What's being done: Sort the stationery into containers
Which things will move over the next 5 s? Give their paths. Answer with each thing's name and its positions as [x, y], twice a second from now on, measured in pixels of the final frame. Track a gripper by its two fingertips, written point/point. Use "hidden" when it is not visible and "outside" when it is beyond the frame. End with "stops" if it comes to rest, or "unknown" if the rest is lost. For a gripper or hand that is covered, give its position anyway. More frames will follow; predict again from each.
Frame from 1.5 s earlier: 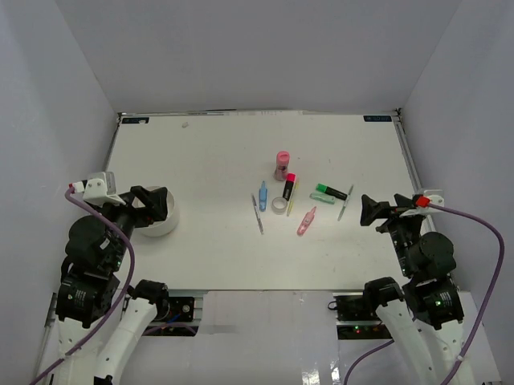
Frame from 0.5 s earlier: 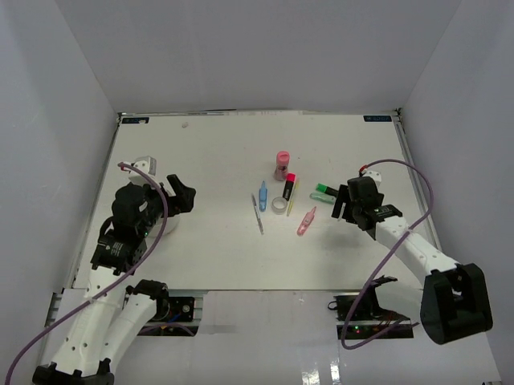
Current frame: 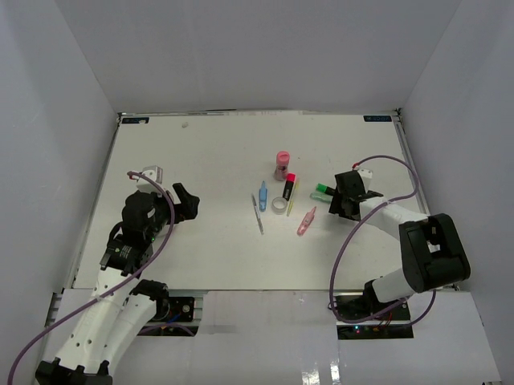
pale green pen: hidden hidden [353, 205] [322, 186] [283, 188] [276, 191] [275, 191] [253, 186] [174, 175] hidden hidden
robot's left gripper: [172, 201]/[197, 197] [174, 201]/[198, 198] [176, 202]/[201, 199] [205, 187]/[224, 185] [235, 177]/[249, 170] [259, 176]/[272, 171] [273, 173]/[276, 173] [256, 170]/[258, 169] [160, 161]/[162, 160] [120, 167]/[122, 166] [122, 179]/[124, 178]
robot's right gripper: [338, 210]/[356, 215] [345, 204]/[353, 207] [354, 210]/[355, 210] [325, 194]/[326, 194] [286, 197]/[287, 196] [276, 193]/[277, 192] [274, 191]/[275, 190] [264, 200]/[283, 184] [274, 218]/[292, 202] [278, 222]/[296, 206] [279, 222]/[296, 206]

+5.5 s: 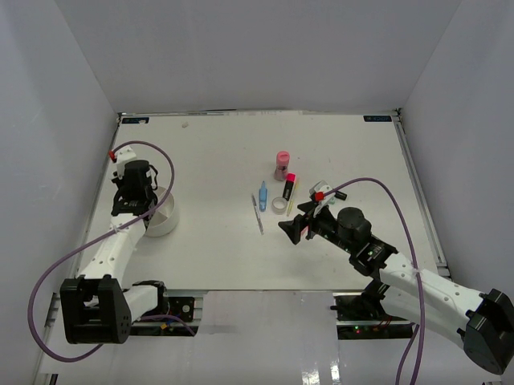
grey pen: [257, 214] [257, 214] [257, 214] hidden hidden hidden hidden [251, 211] [245, 202] [206, 184] hidden
robot's left gripper: [125, 189]/[129, 187] [119, 190]/[138, 182] [140, 172]/[166, 163] [172, 176]/[197, 174] [179, 184]/[203, 183] [193, 191]/[212, 187] [220, 195]/[238, 188] [245, 193]/[255, 191] [248, 191]/[250, 191] [197, 168]/[199, 168] [131, 172]/[134, 172]
robot's right gripper: [279, 222]/[296, 206] [279, 223]/[299, 208] [262, 219]/[284, 206] [252, 224]/[269, 215] [258, 218]/[262, 216] [259, 225]/[260, 224] [251, 213]/[252, 212] [250, 209]/[251, 208] [246, 212]/[256, 206] [256, 218]/[278, 205] [268, 219]/[290, 208]

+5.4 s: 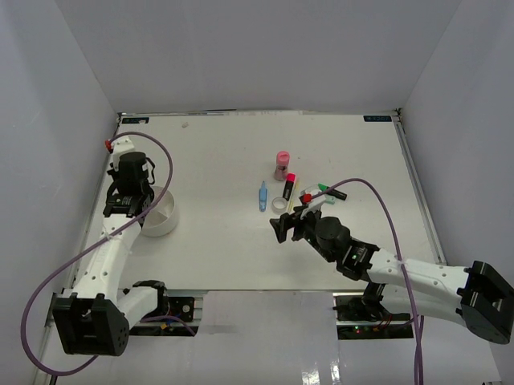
yellow pen: [292, 197] [292, 197] [292, 197] [292, 197] [292, 197] [292, 197] [298, 196] [298, 195] [287, 197] [285, 194] [269, 187]
robot's left gripper: [123, 181]/[126, 180] [123, 187]/[127, 186] [119, 190]/[136, 183] [154, 175]/[181, 171] [176, 184]/[201, 185] [179, 184]/[204, 186] [187, 188]/[211, 189] [217, 182]/[235, 179] [266, 182]/[285, 180] [278, 180]/[284, 179] [279, 175]/[281, 175]
robot's right gripper: [271, 219]/[293, 207] [273, 219]/[295, 208] [274, 218]/[297, 207] [288, 199]/[312, 197] [288, 195]/[304, 195] [292, 196]/[305, 197] [304, 199]/[306, 199] [298, 191]/[300, 191] [283, 196]/[284, 195] [285, 197]/[286, 196] [277, 202]/[294, 191]

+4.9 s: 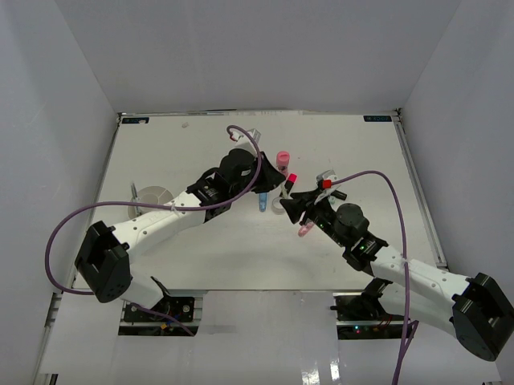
yellow pen: [282, 188] [236, 184] hidden hidden hidden hidden hidden hidden [135, 199] stops
robot's left gripper: [282, 177]/[283, 177] [230, 164]/[232, 164] [135, 163]/[137, 163] [115, 178]/[117, 177] [121, 187]/[126, 185] [118, 192]/[140, 183] [149, 172]/[174, 164] [186, 182]/[209, 181] stops
robot's right gripper: [281, 199]/[290, 193] [280, 205]/[301, 194] [281, 210]/[301, 199] [282, 211]/[303, 200] [282, 211]/[303, 200] [283, 212]/[305, 201] [306, 200]/[330, 196] [323, 183]/[349, 183] [326, 193]/[346, 192] [327, 192]/[345, 191] [336, 193]/[346, 193]

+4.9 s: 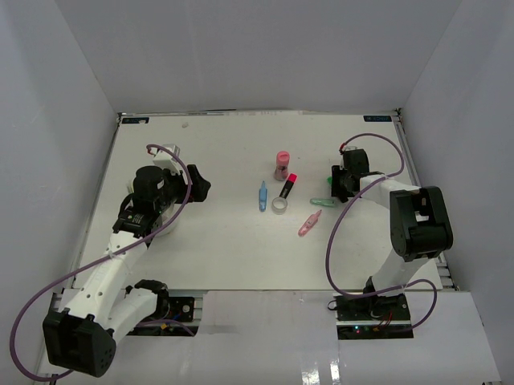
black highlighter with green cap: [337, 190] [341, 189] [337, 185] [307, 183] [284, 187] [273, 188] [263, 187] [204, 178] hidden hidden hidden
robot's left gripper: [185, 183]/[209, 183] [186, 183]/[210, 183] [203, 189]/[223, 188] [244, 186]/[262, 186] [268, 182]/[285, 182] [274, 180]/[278, 179] [266, 178]/[270, 178] [194, 164]/[199, 163] [156, 179]/[161, 178] [158, 188]/[162, 187] [156, 189]/[169, 186]
robot's right gripper: [335, 193]/[346, 193] [338, 194]/[346, 194] [335, 190]/[342, 189] [286, 193]/[292, 187] [276, 196]/[281, 191] [274, 198]/[279, 192] [268, 204]/[285, 187] [274, 212]/[292, 196] [275, 214]/[293, 198] [276, 213]/[295, 198] [279, 211]/[299, 197]

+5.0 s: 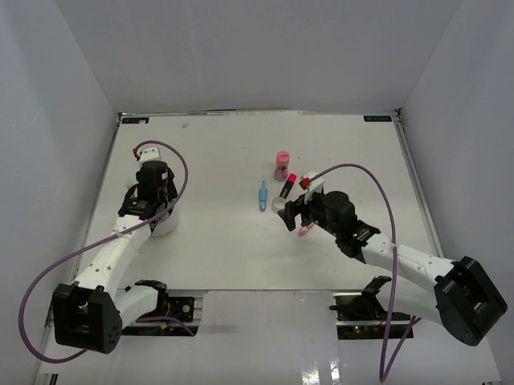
black highlighter with pink cap: [288, 186] [288, 186] [288, 186] hidden hidden hidden [284, 192] [276, 205] [249, 195] [221, 186] [202, 179]
robot's left gripper: [156, 189]/[168, 186] [155, 184]/[181, 178] [162, 185]/[188, 180] [164, 185]/[190, 180] [165, 185]/[191, 181] [180, 182]/[204, 180] [239, 191]/[258, 189] [269, 190]/[284, 188] [278, 191]/[281, 191] [257, 182]/[261, 181] [175, 169]/[179, 168]
robot's right gripper: [278, 211]/[298, 197] [285, 194]/[311, 188] [284, 183]/[305, 183] [285, 184]/[302, 186] [292, 187]/[301, 189] [305, 189]/[312, 189] [284, 197]/[290, 193] [276, 208]/[282, 202] [278, 209]/[284, 203] [274, 212]/[293, 195] [275, 212]/[295, 196]

